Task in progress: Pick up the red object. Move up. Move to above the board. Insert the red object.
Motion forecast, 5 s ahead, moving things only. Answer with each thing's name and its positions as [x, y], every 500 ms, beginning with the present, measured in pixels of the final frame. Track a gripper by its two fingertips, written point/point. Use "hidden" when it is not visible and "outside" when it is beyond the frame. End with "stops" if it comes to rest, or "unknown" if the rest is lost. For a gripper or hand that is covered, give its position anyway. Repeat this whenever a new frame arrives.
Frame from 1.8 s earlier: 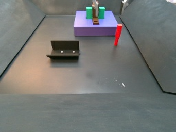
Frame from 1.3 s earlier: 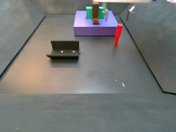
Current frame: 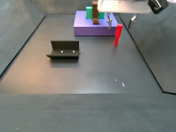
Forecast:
red peg: [118, 34] [118, 34] [118, 34] [118, 34] [120, 34] [120, 34] [120, 34] [121, 24] [126, 6] hidden hidden
gripper: [109, 28]/[128, 28] [110, 30]/[128, 30] [110, 31]/[129, 31] [111, 31]/[129, 31] [115, 31]/[123, 31] [117, 30]/[125, 31] [115, 30]/[124, 30] [116, 20]/[125, 21] outside outside outside

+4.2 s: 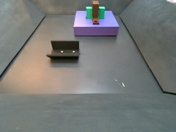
red peg: hidden hidden hidden hidden hidden [96, 6] [96, 8] [97, 9] [97, 10] stops
gripper: outside outside outside outside outside [92, 1]/[99, 1] [92, 2]/[100, 3] [92, 5]/[100, 5] [92, 5]/[100, 5] stops

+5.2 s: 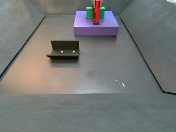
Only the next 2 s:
red peg: [98, 11] [95, 11] [95, 14] [95, 16] [95, 18]
gripper: [93, 6]/[101, 6] [90, 7]/[98, 7] [91, 8]/[99, 8] [92, 11]/[99, 11] [91, 15]/[98, 15]

